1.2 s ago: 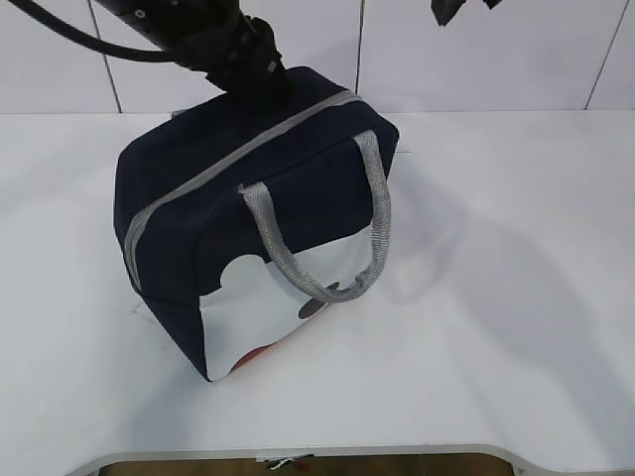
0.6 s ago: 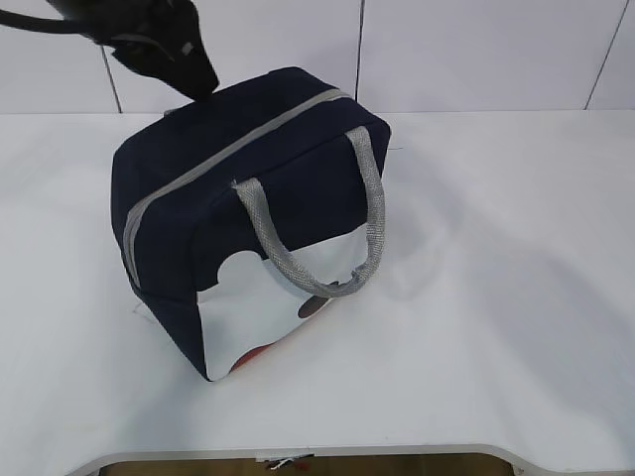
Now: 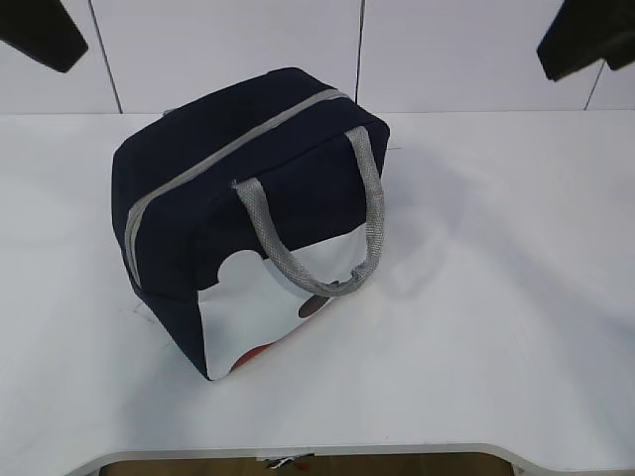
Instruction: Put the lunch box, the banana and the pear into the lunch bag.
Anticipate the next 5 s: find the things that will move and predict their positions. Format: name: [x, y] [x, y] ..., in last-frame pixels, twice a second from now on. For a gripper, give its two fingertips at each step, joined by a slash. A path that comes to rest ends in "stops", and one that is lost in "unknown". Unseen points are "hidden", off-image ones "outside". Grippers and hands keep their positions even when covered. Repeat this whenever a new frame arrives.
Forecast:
robot's left gripper: [35, 36]/[68, 54] outside outside stops
robot's right gripper: [547, 65]/[601, 57] outside outside outside stops

